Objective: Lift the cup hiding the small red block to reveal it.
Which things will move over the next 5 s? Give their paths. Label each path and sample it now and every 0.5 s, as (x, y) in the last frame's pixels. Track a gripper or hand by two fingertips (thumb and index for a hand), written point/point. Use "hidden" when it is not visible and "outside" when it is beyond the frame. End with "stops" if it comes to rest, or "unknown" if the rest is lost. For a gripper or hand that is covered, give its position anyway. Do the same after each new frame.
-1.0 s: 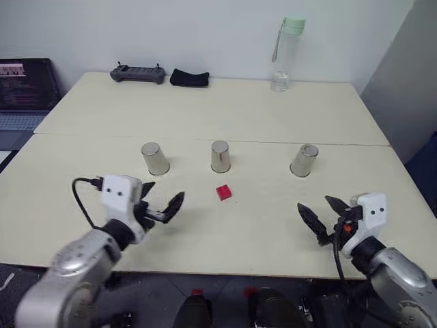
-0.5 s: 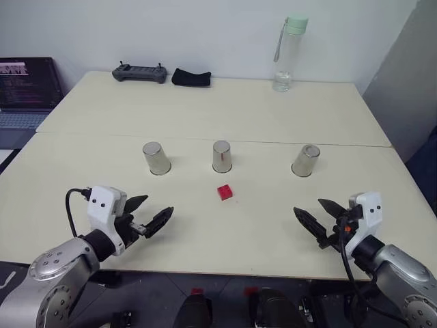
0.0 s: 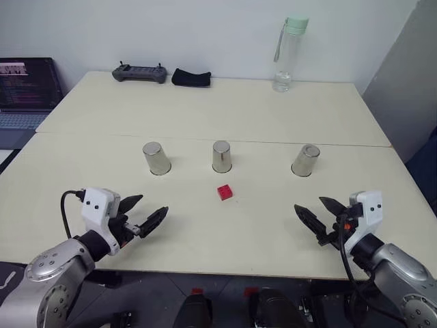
metal cup: (221, 156) (221, 156) (222, 158) (225, 166) (201, 155) (166, 154) (151, 160) stops
metal cup: (156, 159) (156, 159) (156, 159) (163, 160) (199, 166) (237, 164) (227, 154) (226, 159) stops
left gripper: (143, 195)/(168, 206) (145, 195)/(169, 208) (145, 195)/(170, 207) (148, 194)/(173, 206) (148, 194)/(172, 205) (147, 192)/(172, 204) (151, 192)/(175, 204) (147, 192)/(172, 204) (129, 181)/(158, 191) (124, 161)/(154, 161) (130, 157)/(158, 157)
right gripper: (294, 204)/(319, 197) (295, 206)/(320, 199) (296, 207)/(321, 200) (296, 207)/(321, 200) (296, 207)/(320, 200) (296, 208)/(320, 200) (296, 206)/(321, 199) (294, 206)/(320, 198) (294, 204)/(319, 197) (288, 202)/(312, 193) (269, 206)/(288, 185)
hand on the left: outside (345, 131)/(336, 123) (232, 163)/(210, 163) (236, 172)/(214, 171) (211, 162)/(194, 153) (174, 162)/(160, 147) (161, 169)/(146, 152) outside outside outside outside
hand on the right: outside outside outside outside outside (238, 149)/(226, 155) (229, 140)/(216, 150) (265, 90)/(263, 114) outside outside outside

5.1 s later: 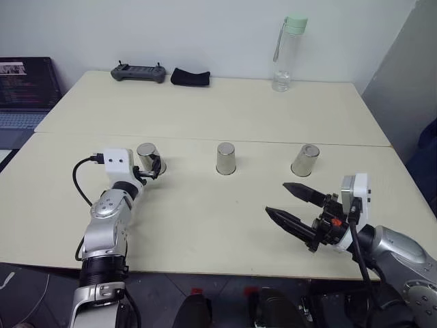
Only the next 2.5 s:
metal cup: (152, 160) (151, 158) (141, 153) (107, 146) (103, 180) (109, 182)
left gripper: (131, 156)/(158, 156) (137, 156)/(160, 157) (127, 151)/(149, 150) (92, 143)/(117, 142) (86, 176)/(114, 174) (86, 183)/(123, 182)
right gripper: (266, 207)/(283, 183) (264, 204)/(281, 175) (265, 205)/(282, 177) (262, 207)/(280, 178) (262, 209)/(279, 181) (266, 216)/(283, 189)

